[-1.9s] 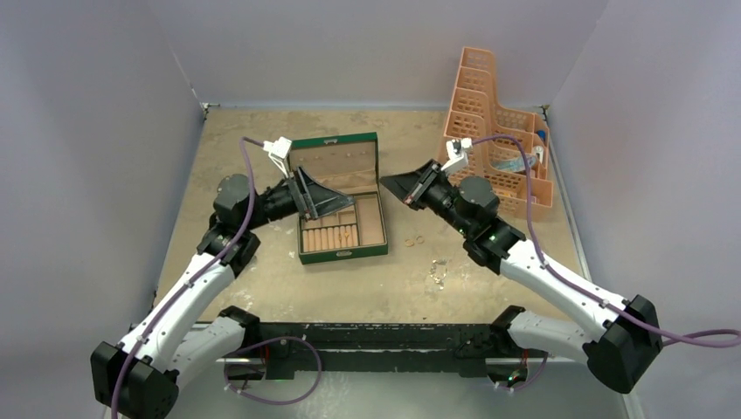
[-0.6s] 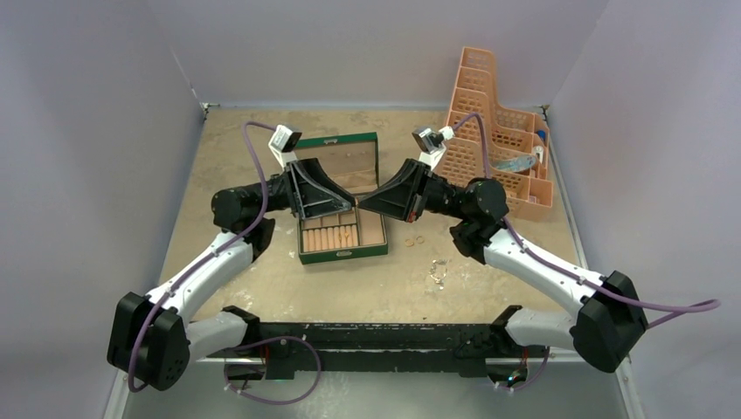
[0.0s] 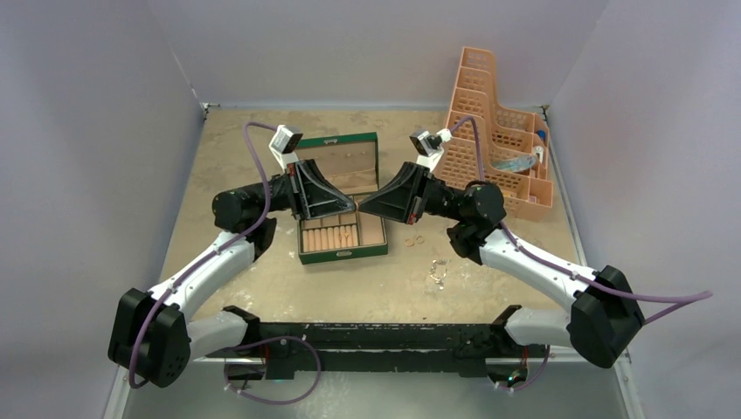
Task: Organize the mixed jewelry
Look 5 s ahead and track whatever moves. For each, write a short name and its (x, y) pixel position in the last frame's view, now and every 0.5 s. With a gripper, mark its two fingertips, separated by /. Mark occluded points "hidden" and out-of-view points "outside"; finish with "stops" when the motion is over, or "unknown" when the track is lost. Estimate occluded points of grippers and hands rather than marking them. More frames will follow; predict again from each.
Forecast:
gold ring: (357, 207) (355, 201) (351, 191) (348, 188) (348, 188) (346, 191) (341, 198) hidden hidden hidden hidden
robot's left gripper: (356, 203)/(355, 204) (351, 203)/(350, 204) (348, 189)/(348, 189) (346, 188)/(346, 188) (347, 189)/(346, 190) (346, 192)/(346, 192) (320, 196)/(330, 193) (262, 209)/(287, 196) (259, 213)/(287, 202) stops
robot's right gripper: (358, 204)/(358, 204) (372, 203)/(368, 197) (353, 195)/(355, 191) (350, 191)/(353, 189) (350, 190)/(351, 190) (350, 189)/(350, 189) (348, 192)/(348, 192) (334, 226)/(334, 226) (335, 237)/(335, 237) stops

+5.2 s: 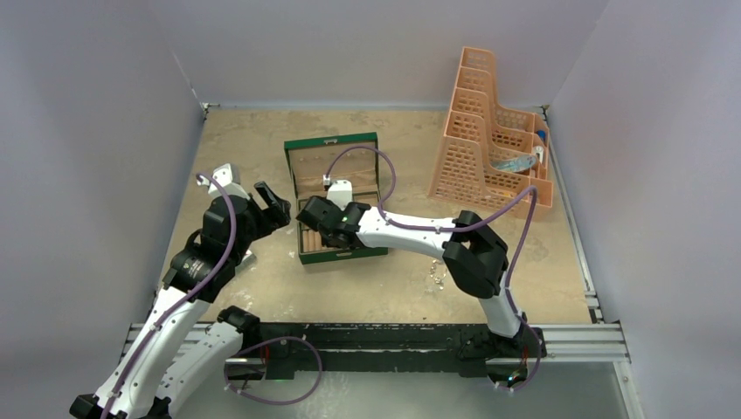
robot's left gripper: (259, 214)/(287, 203) (259, 214)/(287, 203) (258, 214)/(286, 203) (261, 214)/(289, 203) (265, 214)/(292, 203) (266, 214)/(294, 204) (283, 211)/(312, 203) (327, 221)/(348, 217) (346, 220)/(352, 217) (351, 222)/(352, 221) (354, 217)/(354, 217)
robot's right gripper: (335, 235)/(335, 235) (333, 235)/(336, 235) (336, 216)/(345, 217) (407, 229)/(415, 232) (410, 237)/(416, 240) (413, 242)/(415, 242) (412, 237)/(412, 237) (377, 206)/(377, 206) (355, 221)/(355, 221) (354, 220)/(356, 220) (363, 206)/(373, 206)

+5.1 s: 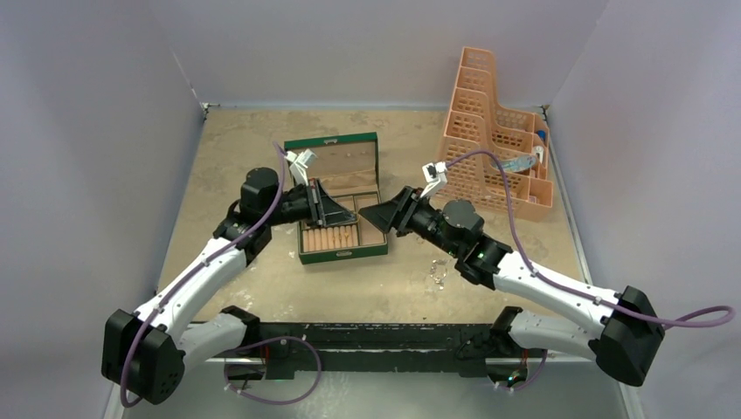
robot's left gripper: (355, 216)/(356, 216) (357, 214)/(358, 214) (357, 219)/(357, 219) (357, 220)/(357, 220) (357, 220)/(357, 221) (324, 208)/(335, 206) (264, 202)/(284, 195) stops
robot's right gripper: (361, 209)/(371, 209) (363, 220)/(366, 218) (362, 218)/(363, 218) (362, 217)/(363, 216) (360, 218)/(360, 218) (355, 199)/(355, 199) (346, 215)/(346, 215) (358, 231)/(358, 231) stops

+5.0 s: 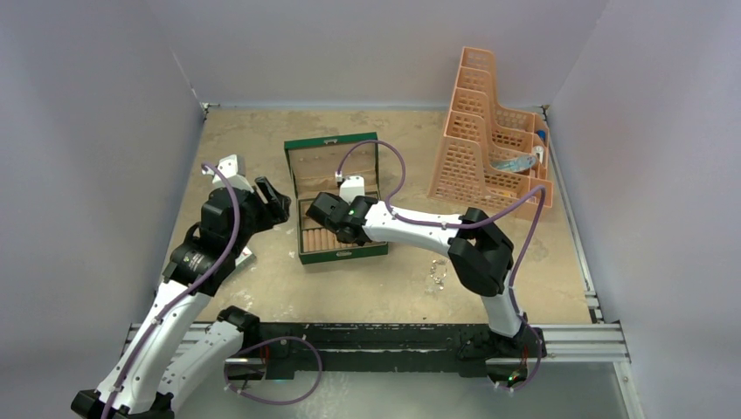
robot's left gripper: (266, 204)/(288, 198) (265, 204)/(286, 198) (265, 204)/(287, 198) (273, 205)/(299, 199) (284, 205)/(308, 201) (286, 205)/(310, 201) (286, 205)/(310, 201) (292, 207)/(315, 203) (299, 212)/(321, 209) stops
robot's right gripper: (354, 231)/(354, 231) (354, 232)/(354, 232) (351, 222)/(356, 222) (411, 218)/(420, 221) (416, 231)/(424, 233) (416, 233)/(418, 233) (417, 233)/(417, 233) (413, 221)/(413, 221) (412, 231)/(419, 233) (413, 233)/(415, 234) (414, 230)/(414, 230)

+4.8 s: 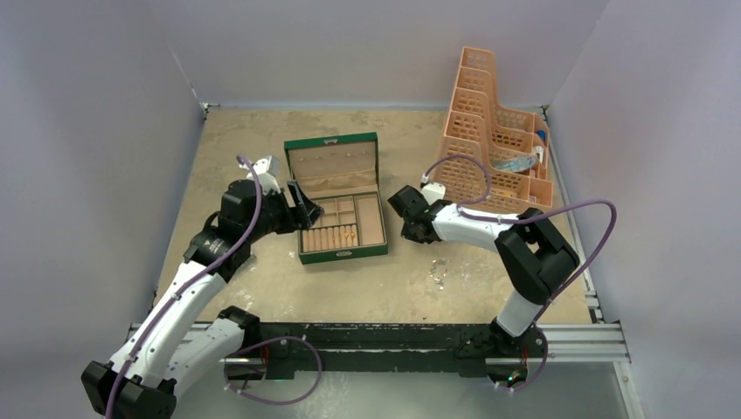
gold ring: hidden hidden (354, 191) (349, 205) (341, 212) (343, 214) (344, 215) (345, 216) (346, 218) (346, 209) (345, 207)
robot's left gripper: (300, 212)/(322, 209) (316, 217)/(339, 213) (341, 201)/(350, 191) (351, 209)/(347, 200) (350, 207)/(343, 201) (348, 206)/(341, 204) (347, 212)/(342, 211) (345, 212)/(343, 212) (344, 213)/(343, 213) (345, 207)/(345, 207) (345, 206)/(345, 205)
robot's right gripper: (414, 233)/(414, 233) (399, 212)/(399, 212) (366, 190)/(366, 190) (351, 200)/(351, 200) (341, 210)/(341, 210) (345, 213)/(345, 213) (346, 215)/(346, 215) (347, 212)/(347, 212) (351, 217)/(350, 218) (339, 203)/(340, 201) (344, 212)/(346, 209)

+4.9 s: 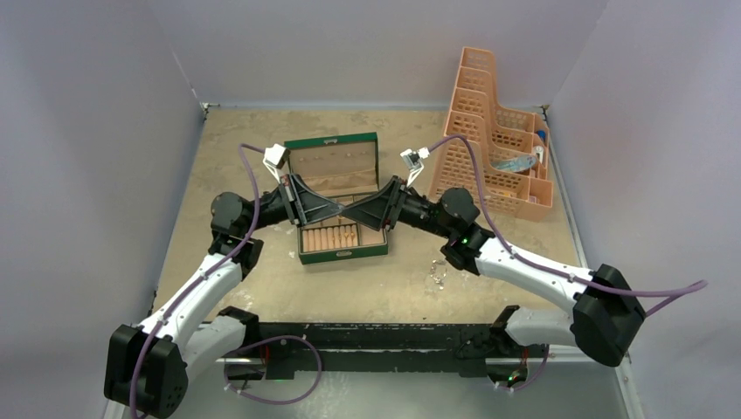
robot's left gripper: (345, 206)/(345, 206) (345, 205)/(345, 205) (344, 203)/(344, 203) (338, 198)/(340, 198) (273, 194)/(292, 184) (259, 199)/(282, 190) stops
robot's right gripper: (342, 211)/(345, 208) (345, 212)/(346, 211) (343, 210)/(343, 210) (347, 213)/(347, 213) (322, 224)/(322, 224) (330, 243)/(330, 243) (328, 239)/(328, 239) (329, 236)/(329, 236) (327, 237)/(327, 237) (324, 232)/(331, 231) (329, 231)/(330, 231)

